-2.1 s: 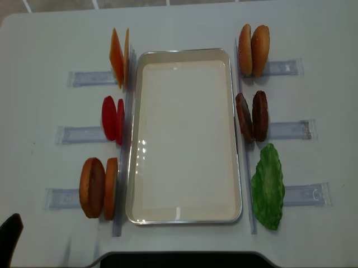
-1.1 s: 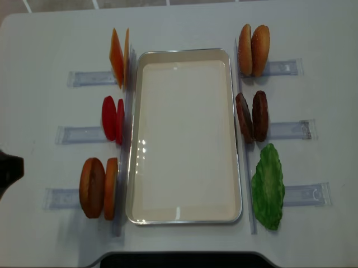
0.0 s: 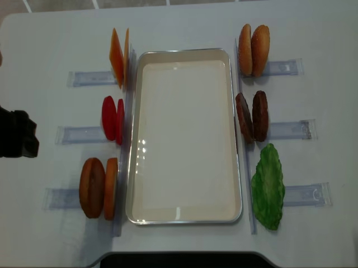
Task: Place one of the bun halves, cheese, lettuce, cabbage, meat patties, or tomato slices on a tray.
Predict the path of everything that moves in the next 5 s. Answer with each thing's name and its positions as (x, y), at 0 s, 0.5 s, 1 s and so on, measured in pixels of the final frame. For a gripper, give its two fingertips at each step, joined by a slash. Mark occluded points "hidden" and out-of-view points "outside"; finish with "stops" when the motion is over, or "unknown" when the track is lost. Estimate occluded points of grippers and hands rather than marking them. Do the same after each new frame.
black robot gripper: (35, 155)/(1, 155) (60, 163)/(26, 161) (90, 176)/(59, 175) (109, 186)/(77, 185) (114, 186)/(83, 185) (118, 186)/(86, 185) (121, 188)/(90, 186) (123, 192)/(93, 188) (116, 193)/(95, 189) (109, 192)/(97, 189) (112, 191)/(100, 189)

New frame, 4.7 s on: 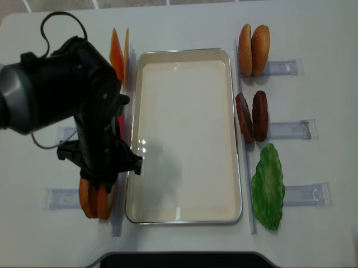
flat bun half with pale cut face: (106, 189) (113, 188) (120, 186) (158, 173) (190, 169) (196, 168) (196, 166) (194, 168) (193, 170) (191, 172) (188, 177)
black robot gripper: (109, 192)/(97, 189) (114, 190)/(102, 188) (119, 188)/(106, 187) (155, 175)/(144, 177) (186, 171)/(176, 175) (192, 169)/(182, 174) (191, 167)/(182, 172) (192, 170)/(179, 176) (192, 172)/(176, 180) (192, 175)/(174, 184) (184, 177)/(161, 185)

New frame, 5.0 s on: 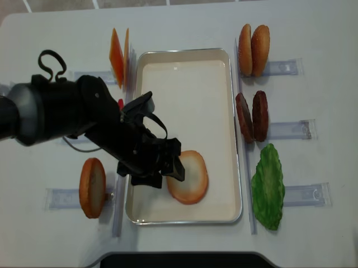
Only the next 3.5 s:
black robot gripper: (183, 177)/(160, 185) (148, 175)/(121, 173) (119, 148)/(90, 146) (86, 141)/(60, 140) (48, 161)/(29, 161) (11, 182)/(0, 183) (5, 231)/(0, 232) (24, 222)/(0, 223)

